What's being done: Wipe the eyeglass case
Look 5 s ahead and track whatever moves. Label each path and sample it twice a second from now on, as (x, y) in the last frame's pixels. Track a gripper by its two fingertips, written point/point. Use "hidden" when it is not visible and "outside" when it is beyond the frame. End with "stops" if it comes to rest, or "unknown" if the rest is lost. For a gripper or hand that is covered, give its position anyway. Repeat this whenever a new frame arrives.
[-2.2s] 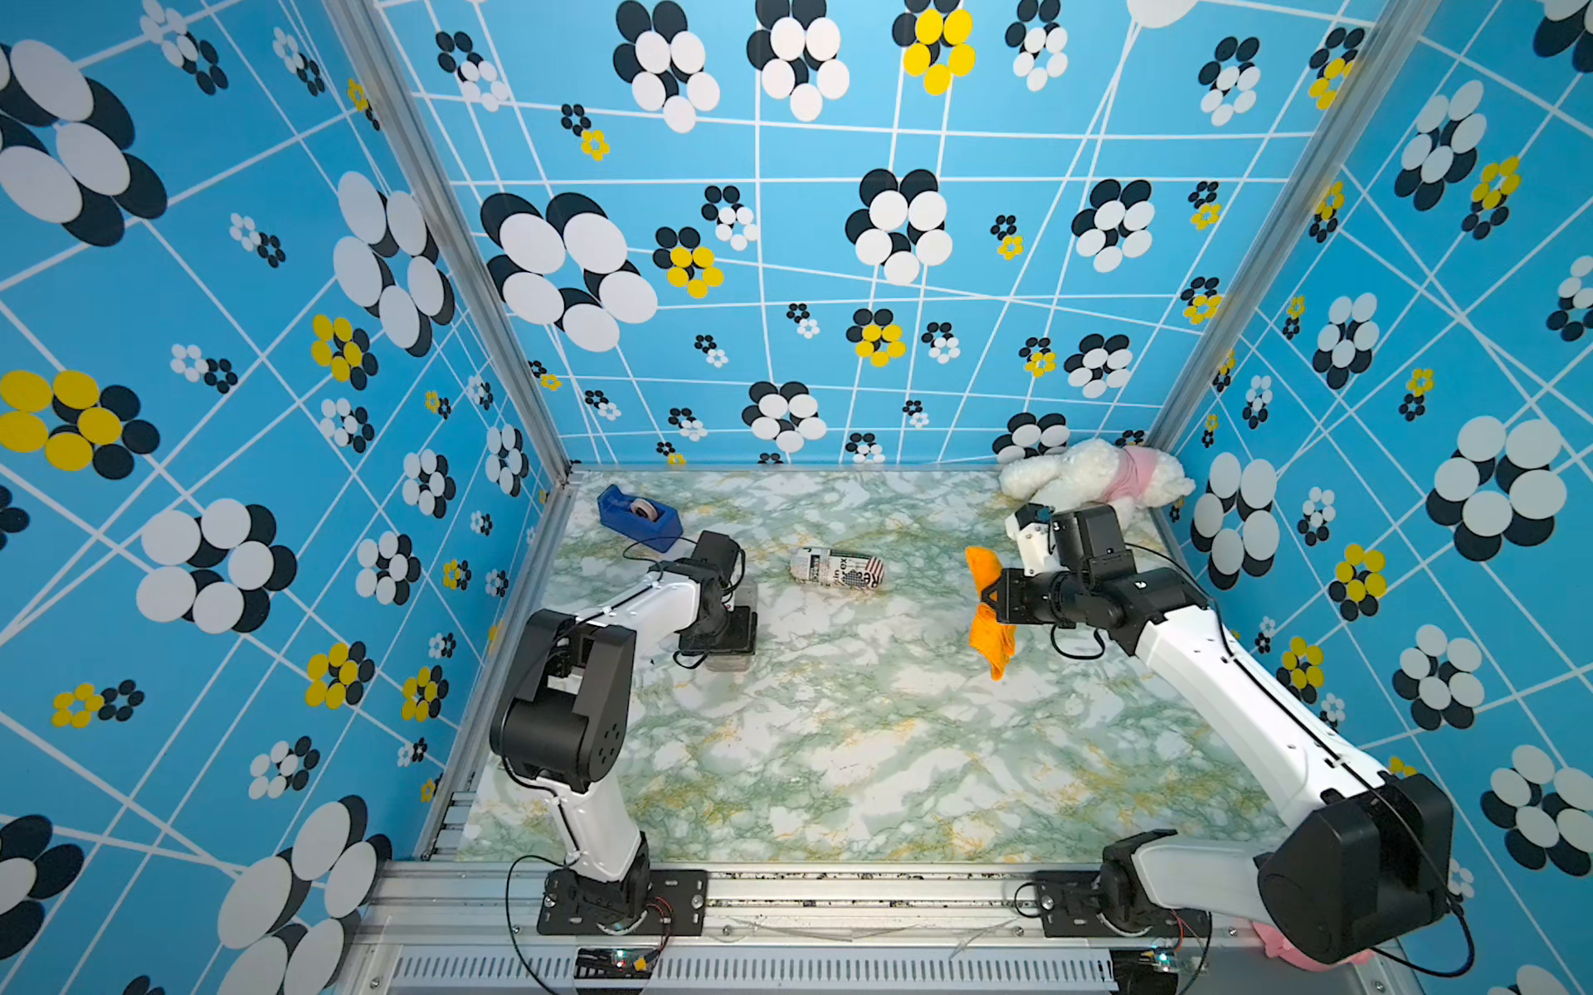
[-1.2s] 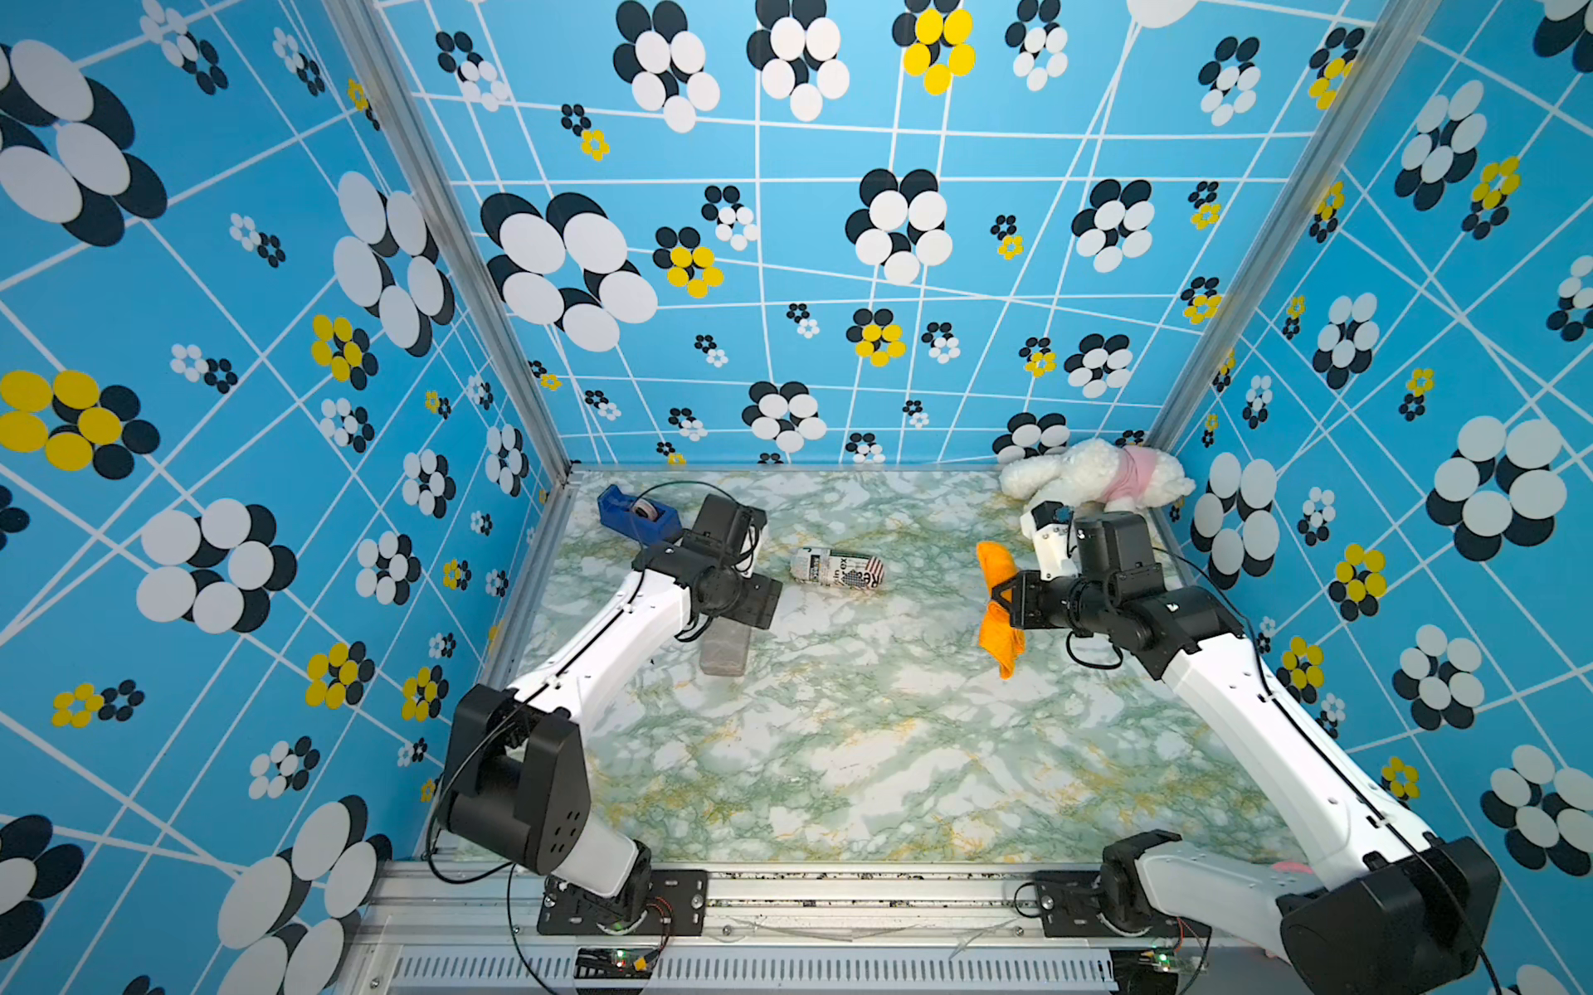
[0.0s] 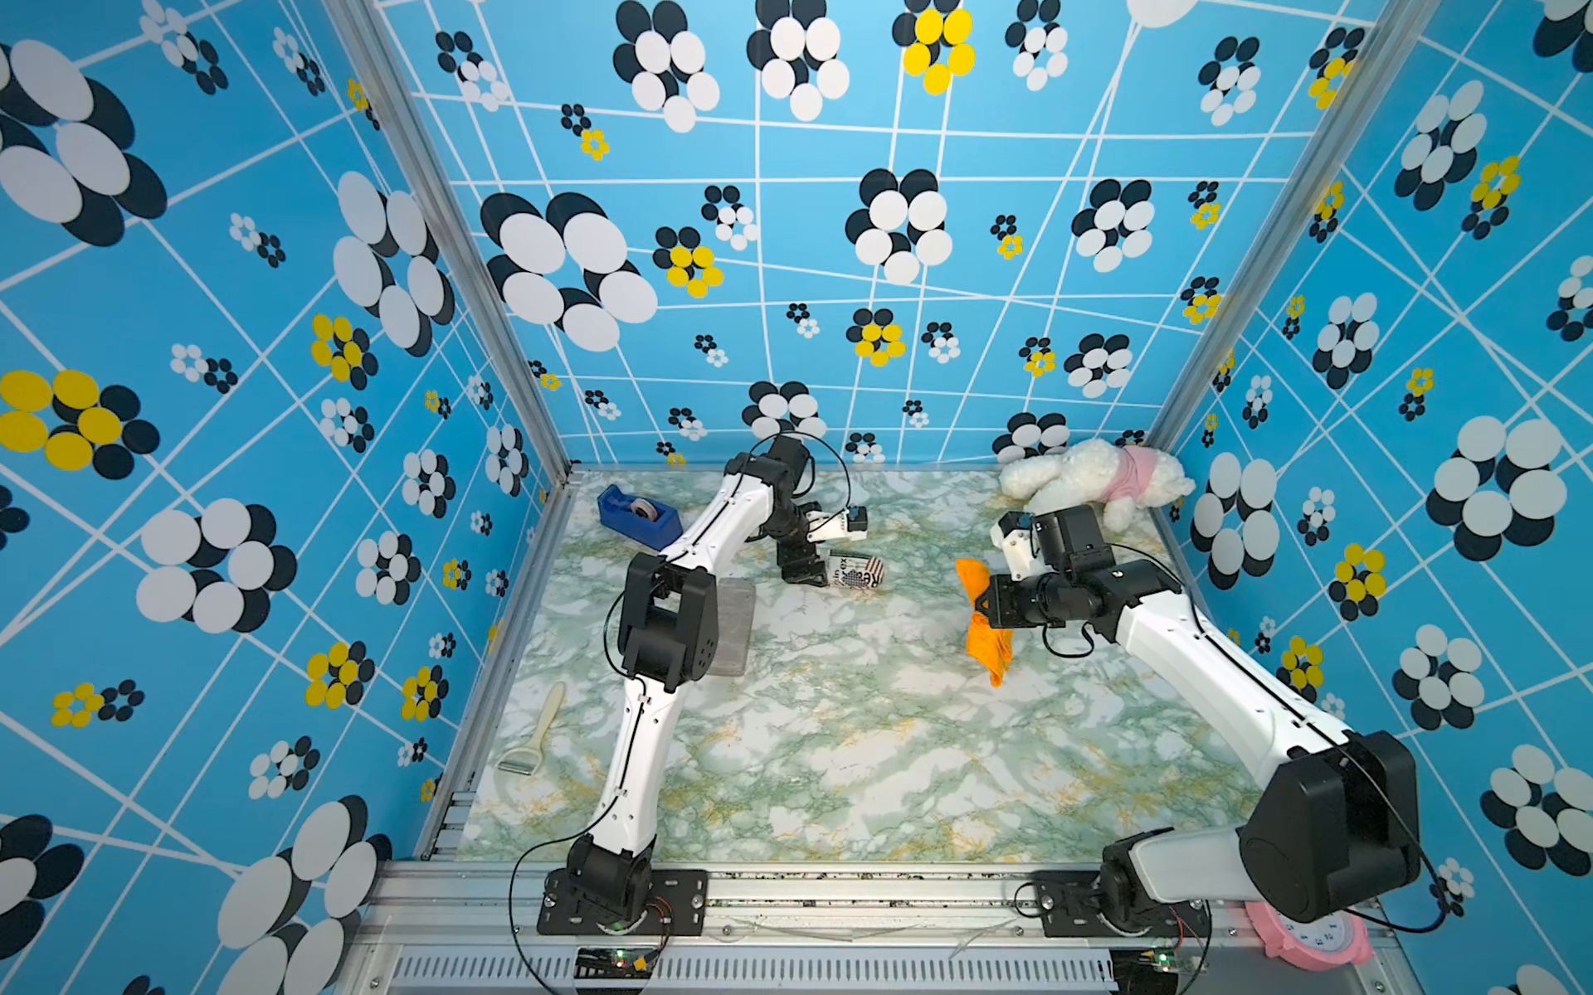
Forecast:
newspaper-print eyeglass case: (836, 570) (836, 570) (836, 570) (836, 570) (848, 581) (874, 614) (916, 698) (911, 724) stops
orange cloth: (986, 622) (978, 619) (975, 621) (973, 622) (976, 620) (981, 629) (976, 700) (951, 729) (942, 733) (952, 735) (935, 734)
robot's left gripper: (823, 543)/(825, 585) (819, 546)/(820, 589) (821, 542)/(822, 586) (820, 555)/(821, 592) (824, 564)/(826, 591) (855, 602)/(857, 632) (882, 694)/(888, 732) (885, 720)/(892, 760) (883, 712)/(892, 752) (890, 719)/(898, 760) (894, 718)/(904, 758)
robot's right gripper: (978, 605)/(982, 605) (972, 602)/(976, 602) (967, 603)/(971, 603) (966, 604)/(970, 604) (965, 601)/(969, 601) (980, 597)/(984, 597) (969, 681)/(972, 682) (924, 720)/(927, 721) (924, 713)/(927, 713) (931, 719)/(934, 720) (919, 716)/(922, 717)

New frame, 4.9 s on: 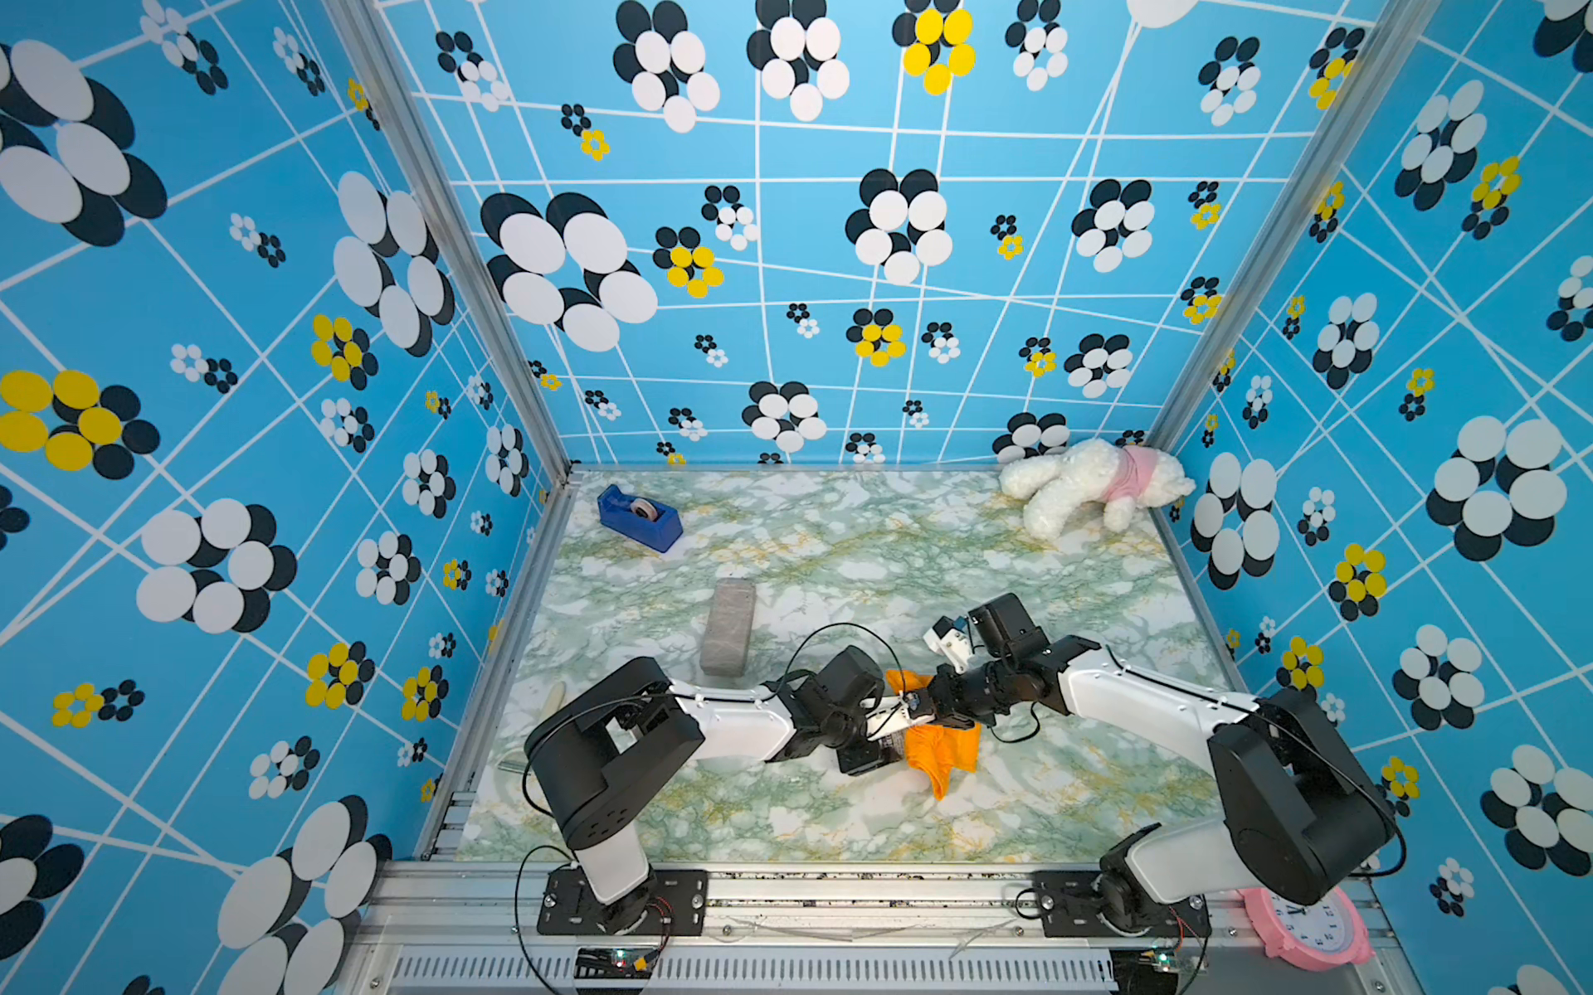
newspaper-print eyeglass case: (904, 731) (902, 731) (902, 731) (902, 730) (909, 724) (935, 705) (934, 691) (934, 687) (933, 684) (929, 665) (930, 645)
orange cloth: (936, 734) (933, 737) (943, 735) (946, 732) (968, 726) (983, 644) (959, 653) (968, 687) (964, 689) (993, 686) (1014, 663)
robot's left gripper: (889, 719)/(899, 759) (897, 718)/(905, 757) (896, 716)/(906, 754) (898, 713)/(907, 752) (898, 709)/(908, 748) (916, 686)/(918, 728) (921, 666)/(910, 696) (917, 672)/(903, 697) (914, 663)/(899, 687) (917, 662)/(904, 685) (889, 621)/(902, 662)
robot's right gripper: (910, 717)/(912, 718) (926, 717)/(929, 718) (902, 719)/(905, 720) (913, 718)/(916, 719) (944, 703)/(947, 705) (982, 605)/(985, 606) (935, 641)/(938, 641) (957, 677)/(961, 678) (924, 669)/(928, 669) (990, 684)/(994, 684) (1033, 629)/(1038, 629)

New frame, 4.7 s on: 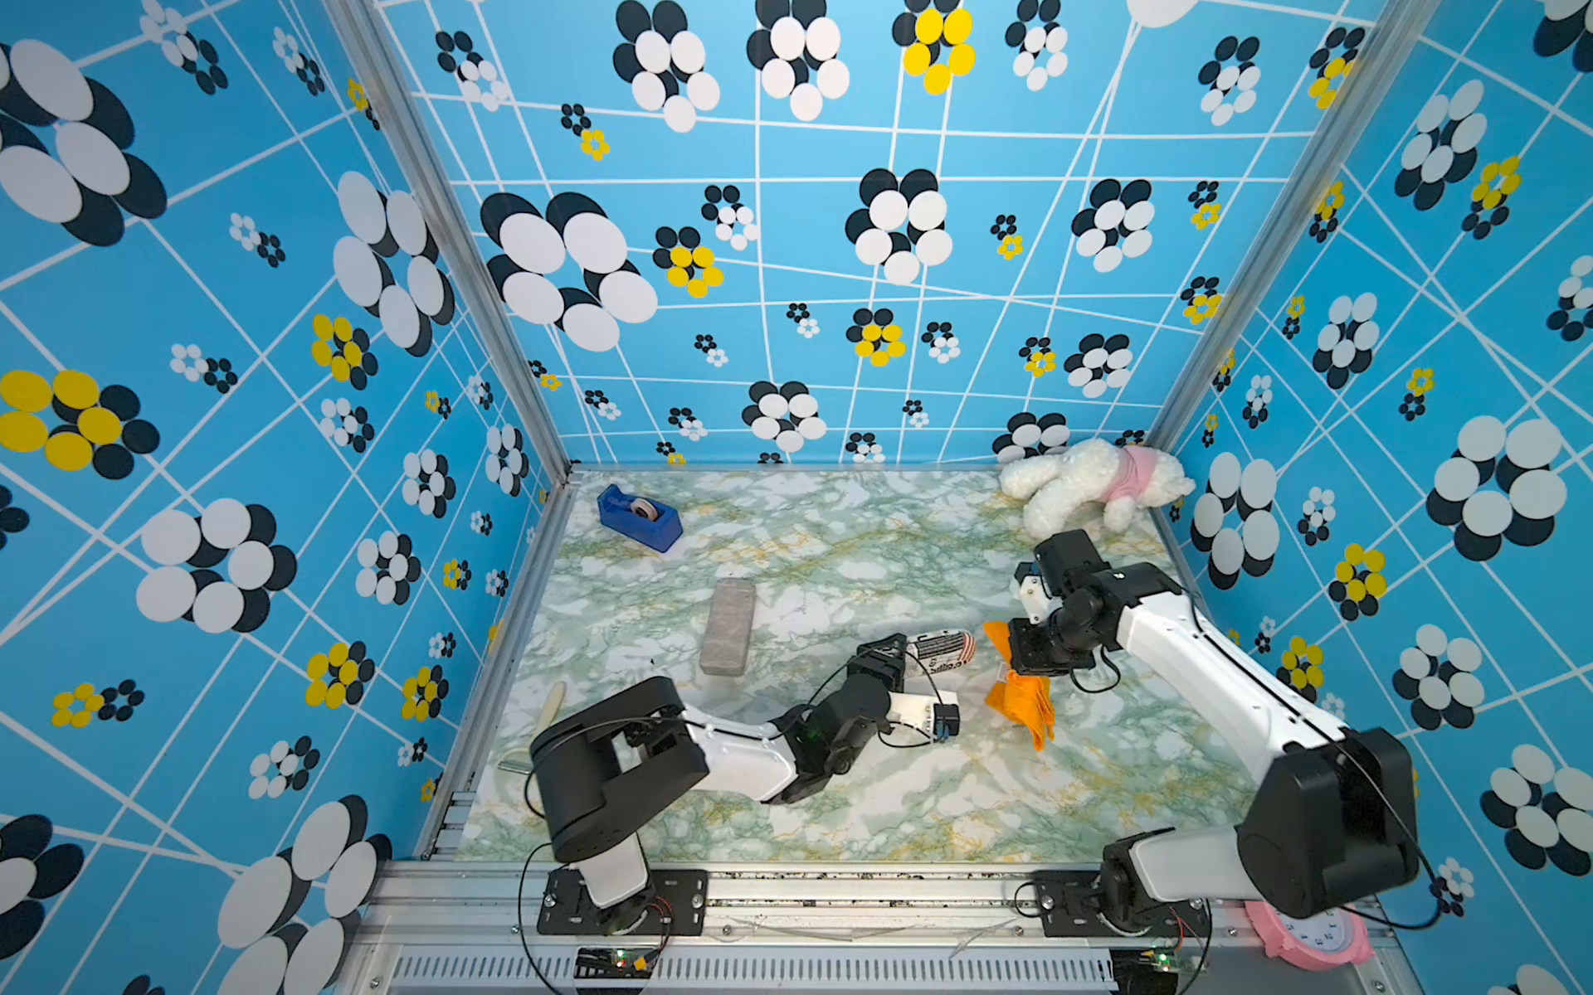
newspaper-print eyeglass case: (928, 654) (931, 639) (919, 636) (911, 634) (923, 630) (924, 633) (926, 630) (914, 607) (905, 604) (905, 563) (920, 548)
orange cloth: (1018, 687) (1011, 647) (972, 644) (930, 650) (969, 630) (957, 598) (939, 594) (942, 608) (963, 604) (952, 606) (953, 594)
robot's left gripper: (902, 638)/(900, 670) (892, 635)/(910, 673) (889, 653)/(911, 667) (893, 649)/(912, 656) (891, 648)/(909, 657) (890, 650)/(900, 664) (889, 653)/(896, 668) (884, 620)/(888, 639) (871, 625)/(881, 640) (886, 580)/(896, 579) (912, 560)/(916, 551)
robot's right gripper: (1015, 666)/(1019, 666) (1008, 633)/(1012, 632) (925, 654)/(929, 652) (922, 646)/(926, 644) (962, 618)/(966, 616) (964, 585)/(966, 585) (943, 582)/(944, 582) (947, 589)/(947, 590) (965, 584)/(966, 584) (970, 587)/(971, 586) (978, 581)/(980, 580)

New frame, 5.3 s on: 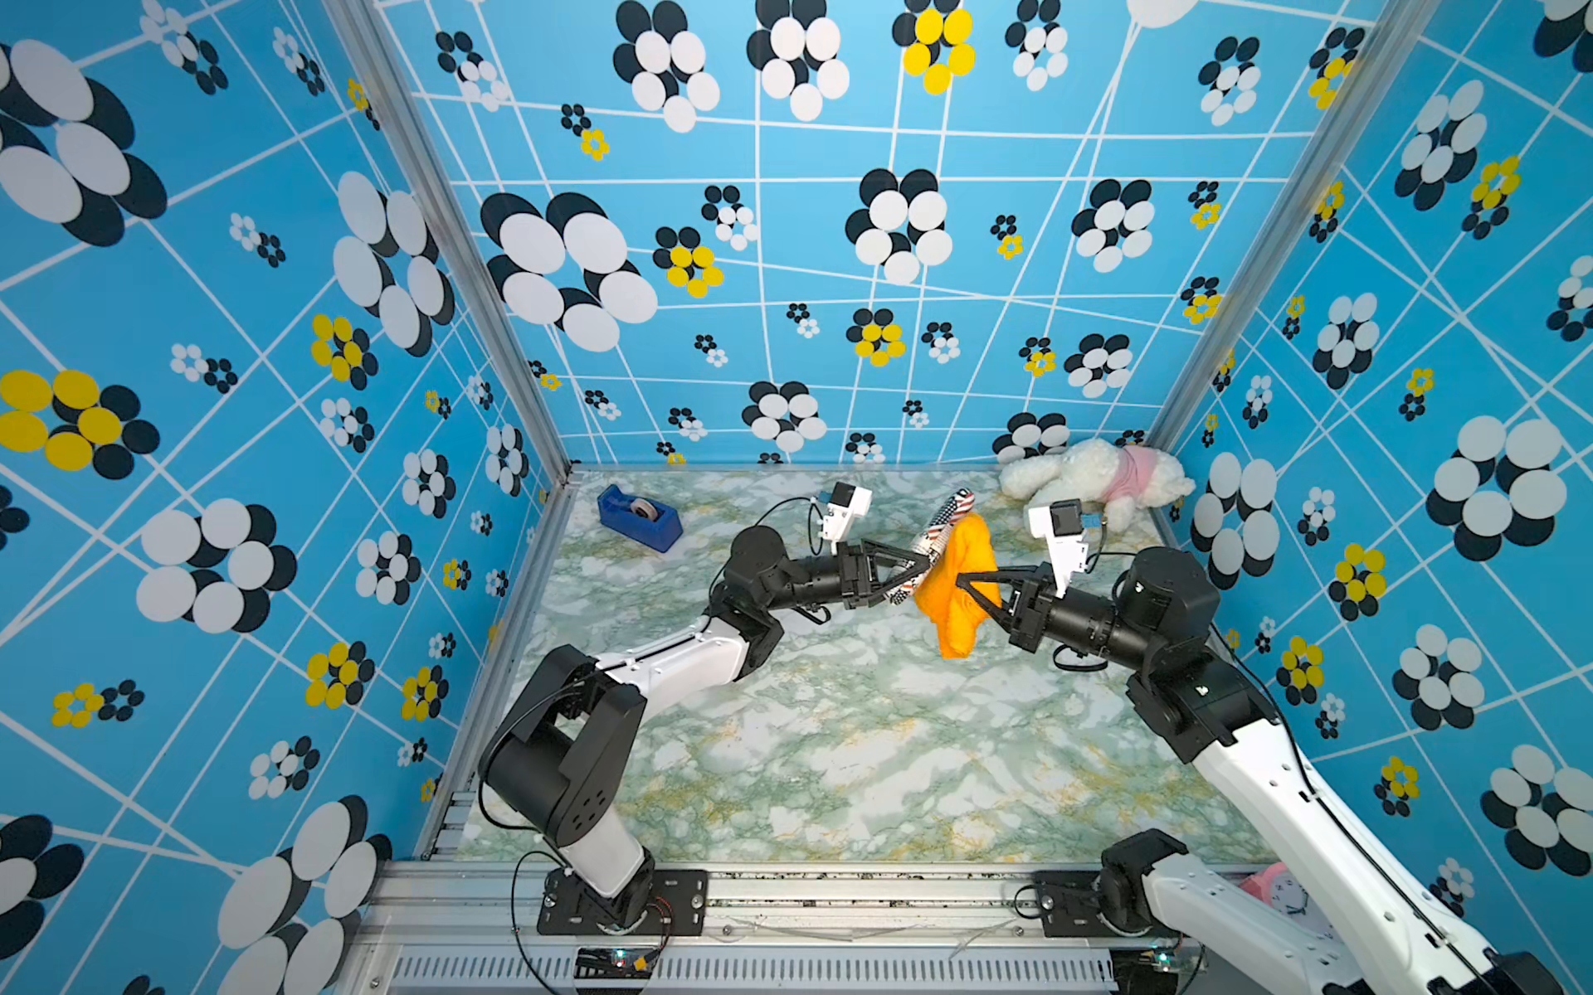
newspaper-print eyeglass case: (931, 545) (941, 537) (950, 547) (959, 558) (958, 565) (954, 567) (950, 569) (950, 574) (948, 558) (945, 537) (941, 537)
orange cloth: (956, 585) (978, 540) (985, 524) (992, 508) (993, 559) (990, 566) (987, 574) (986, 547) (966, 582) (947, 631) (957, 615)
robot's left gripper: (924, 573)/(928, 563) (945, 568)/(946, 552) (957, 571)/(957, 556) (975, 590)/(975, 576) (971, 603)/(971, 590) (967, 617)/(965, 605) (956, 613)/(955, 599) (958, 609)/(957, 594) (953, 591)/(956, 576) (955, 568)/(959, 550) (953, 569)/(957, 551)
robot's right gripper: (959, 576)/(961, 575) (968, 532)/(970, 531) (961, 526)/(963, 525) (979, 495)/(981, 494) (978, 561)/(979, 560) (979, 488)/(980, 486) (973, 563)/(974, 561) (978, 520)/(979, 519) (966, 581)/(967, 579) (922, 629)/(923, 627) (973, 590)/(974, 588)

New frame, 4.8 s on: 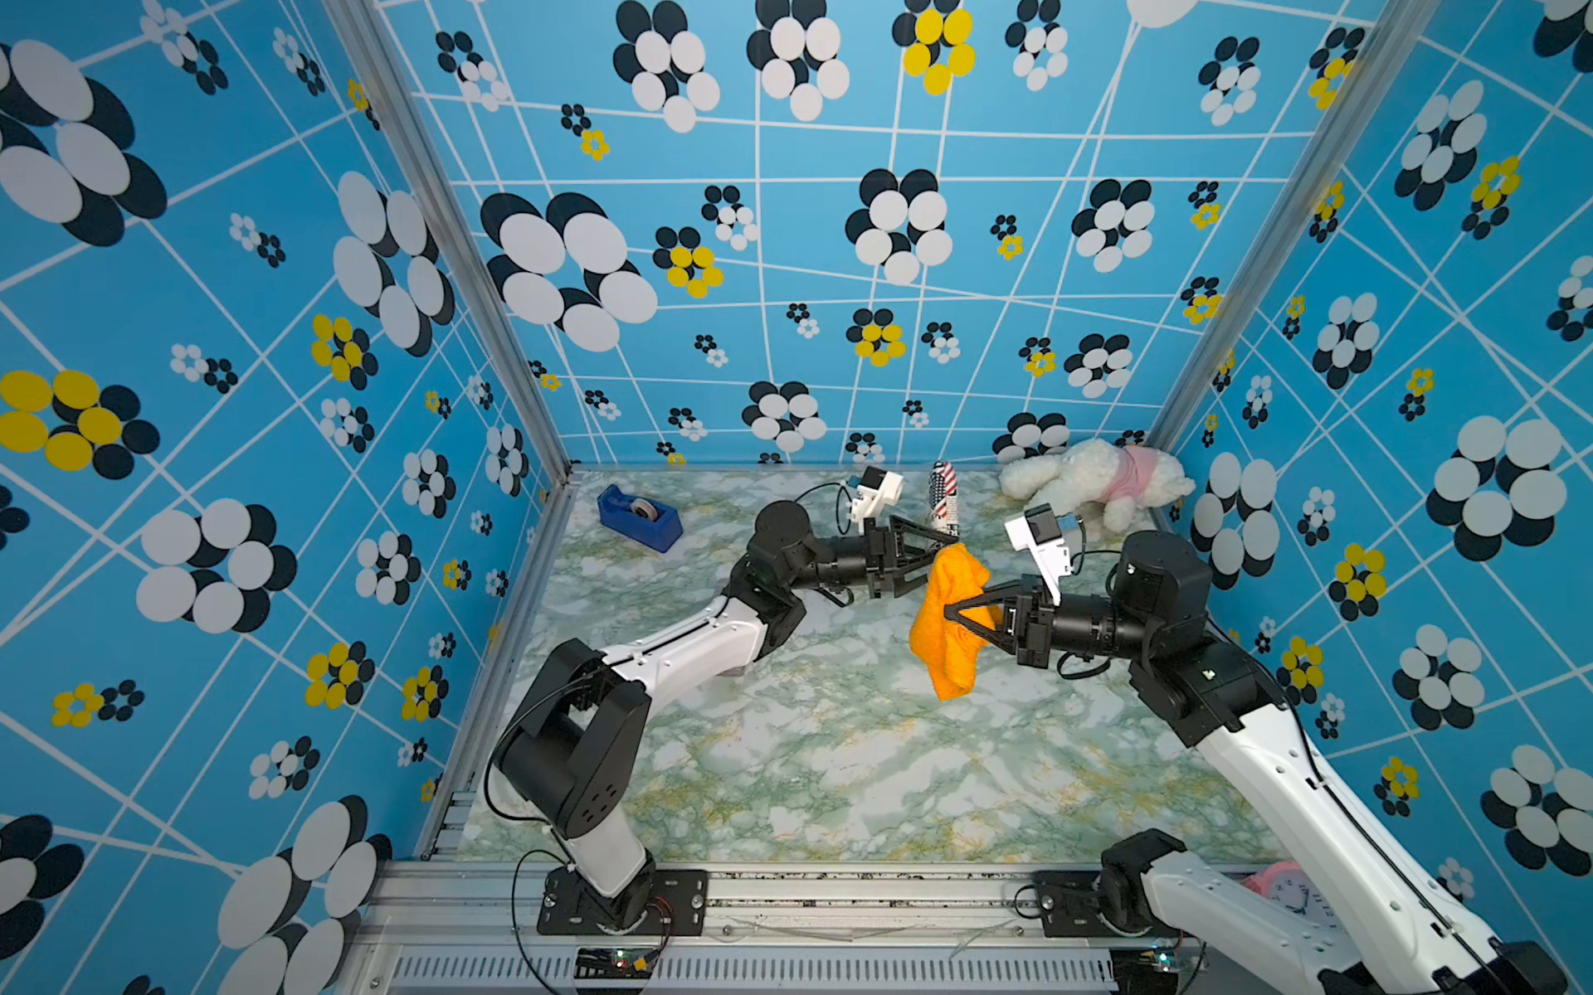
newspaper-print eyeglass case: (943, 532) (938, 545) (934, 557) (925, 546) (888, 622) (876, 696) (907, 725) stops
orange cloth: (948, 622) (971, 604) (971, 584) (957, 627) (972, 631) (990, 629) (1000, 638) (1010, 633) (1014, 627) stops
robot's left gripper: (954, 564)/(958, 546) (947, 580)/(950, 563) (940, 595)/(941, 581) (936, 571)/(943, 556) (869, 619)/(900, 600) (848, 723)/(880, 696) (891, 750)/(917, 720) (902, 755)/(945, 707) (852, 655)/(913, 651) (873, 661)/(877, 721) (898, 673)/(883, 727)
robot's right gripper: (946, 608)/(947, 606) (983, 581)/(984, 579) (978, 560)/(979, 559) (955, 605)/(955, 604) (973, 615)/(976, 614) (987, 623)/(990, 623) (990, 626)/(992, 625) (999, 624)/(1002, 623) (1014, 604)/(1017, 604) stops

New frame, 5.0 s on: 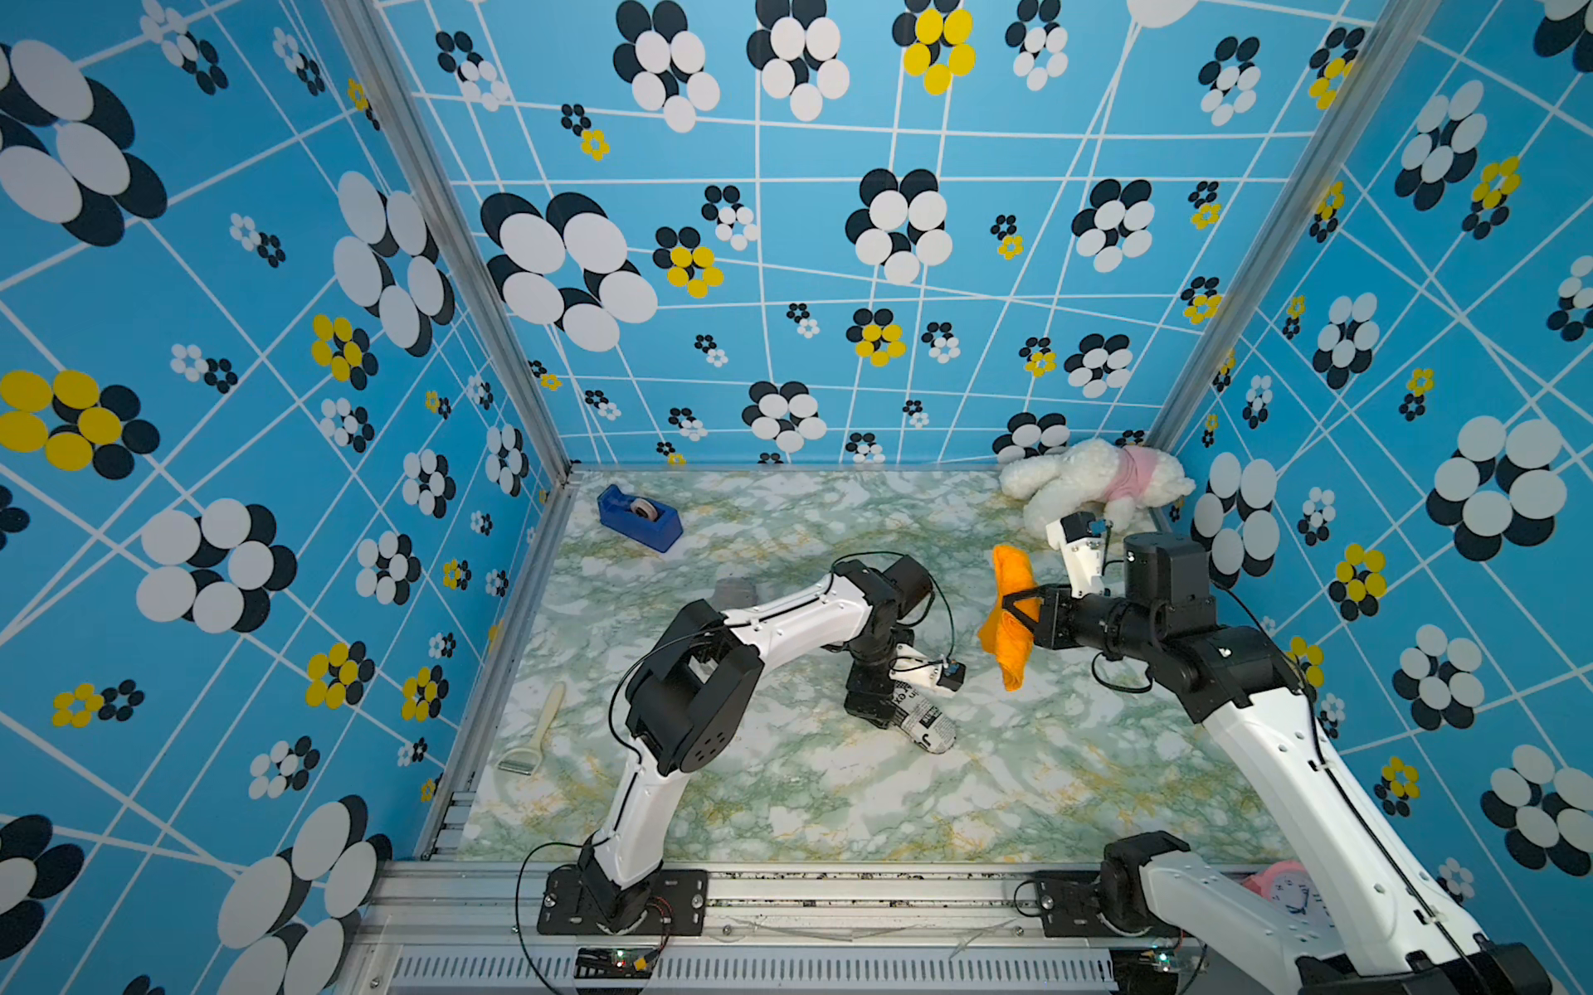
newspaper-print eyeglass case: (911, 714) (909, 714) (907, 713) (906, 711) (912, 710) (914, 716) (917, 714) (922, 701) (927, 689) (934, 684) (936, 679)
orange cloth: (1008, 617) (1005, 620) (1003, 622) (1002, 650) (984, 695) (963, 713) (957, 712) (959, 708) (960, 705) (983, 692) (976, 689)
robot's left gripper: (898, 673)/(883, 727) (897, 679)/(884, 731) (891, 688)/(883, 734) (887, 695)/(884, 730) (901, 689)/(900, 728) (894, 695)/(895, 735) (898, 694)/(903, 733) (907, 680)/(914, 718) (909, 666)/(917, 705) (918, 654)/(927, 694) (919, 653)/(927, 693)
robot's right gripper: (1006, 601)/(1009, 601) (1003, 603)/(1006, 603) (1002, 606)/(1006, 605) (1004, 618)/(1008, 618) (973, 694)/(976, 696) (935, 684)/(937, 686) (933, 688)/(935, 690) (948, 679)/(950, 681) (940, 683)/(942, 685) (980, 661)/(983, 663) (971, 668)/(974, 669)

